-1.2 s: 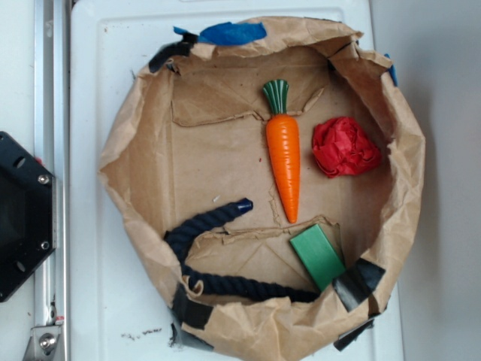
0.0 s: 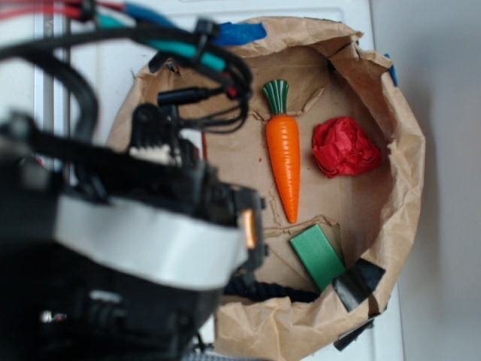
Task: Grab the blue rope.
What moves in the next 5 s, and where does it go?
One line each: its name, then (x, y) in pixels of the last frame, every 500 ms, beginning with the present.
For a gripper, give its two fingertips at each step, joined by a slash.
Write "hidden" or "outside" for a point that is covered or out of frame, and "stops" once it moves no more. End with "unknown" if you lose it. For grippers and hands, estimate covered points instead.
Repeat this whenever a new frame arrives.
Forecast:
dark blue rope: (222, 256) (222, 256) (222, 256) (222, 256) (222, 256) (223, 257) (227, 258) (231, 260) (232, 259) (237, 253) (240, 244)
crumpled red paper ball: (344, 147) (344, 147) (344, 147) (344, 147) (344, 147) (343, 147) (338, 147) (334, 146) (338, 146) stops
robot's right gripper: (195, 166)/(206, 275) (243, 147)/(247, 231) (261, 147)/(262, 224) (265, 160)/(263, 236) (268, 173)/(268, 244) (258, 206)/(253, 277) (249, 234)/(245, 305) (255, 239)/(253, 306) (258, 239)/(257, 294) (262, 249)/(262, 276) (270, 224)/(272, 247)

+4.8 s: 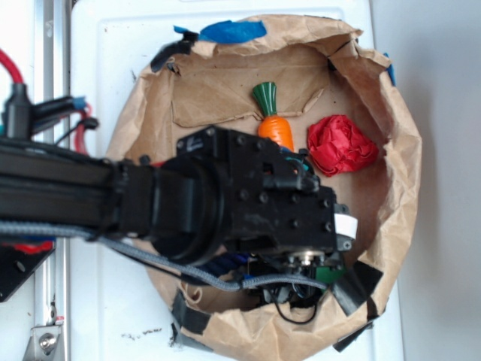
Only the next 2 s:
dark blue rope: (240, 250) (240, 237) (239, 214) (239, 178) (239, 156)
green block: (322, 260) (325, 256) (327, 253) stops
robot's right gripper: (267, 236)/(269, 260) (270, 211)/(273, 233) (265, 182)/(268, 206) (242, 140)/(247, 164) (250, 117)/(257, 142)

